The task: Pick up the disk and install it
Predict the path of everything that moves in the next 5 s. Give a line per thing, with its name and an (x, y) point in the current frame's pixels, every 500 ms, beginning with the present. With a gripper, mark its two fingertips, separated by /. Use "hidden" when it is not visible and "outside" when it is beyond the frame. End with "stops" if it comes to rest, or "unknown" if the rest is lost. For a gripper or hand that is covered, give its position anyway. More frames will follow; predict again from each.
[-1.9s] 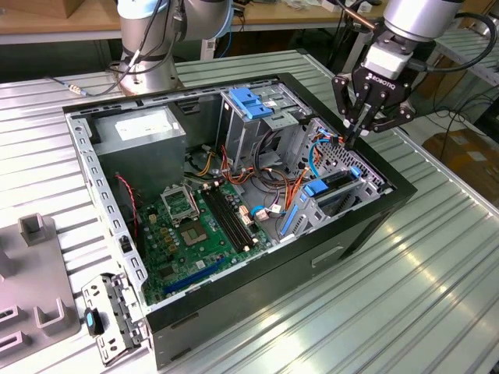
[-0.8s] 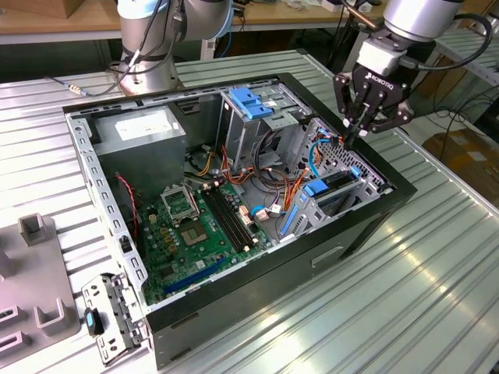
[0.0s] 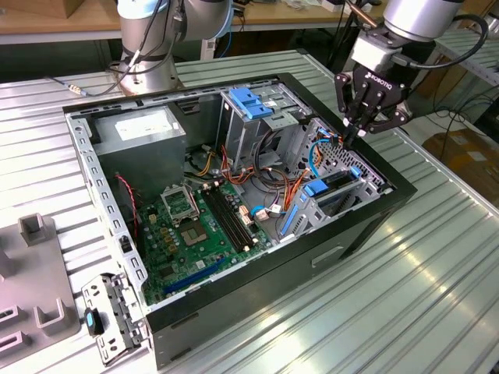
black SATA power connector: (345, 144) (345, 144) (345, 144) (345, 144) (344, 144) (342, 145) (341, 147) (342, 150) (342, 153) (343, 155) (344, 157)
gripper: (348, 138)/(351, 140) (348, 138)/(351, 140) (348, 138)/(351, 140) (348, 138)/(351, 141) (348, 138)/(351, 141) (345, 140)/(348, 142) (346, 141)/(348, 144) (345, 143)/(347, 145) (346, 147)/(349, 150) (348, 150)/(350, 153) (349, 152)/(352, 154)

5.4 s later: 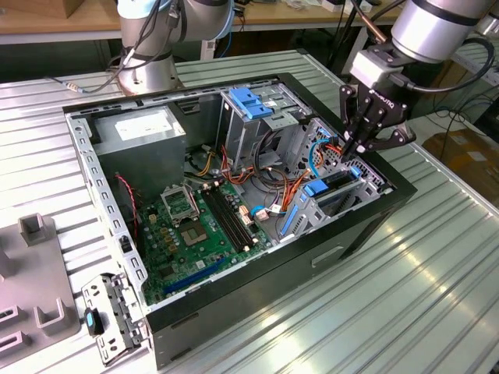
black SATA power connector: (345, 158) (345, 158) (345, 158) (345, 158) (345, 159) (344, 160) (343, 162) (342, 164) stops
gripper: (349, 152)/(352, 155) (349, 152)/(351, 155) (349, 152)/(351, 155) (349, 152)/(351, 155) (349, 152)/(351, 155) (348, 153)/(351, 156) (348, 156)/(351, 159) (346, 158)/(349, 160) (345, 160)/(348, 163) stops

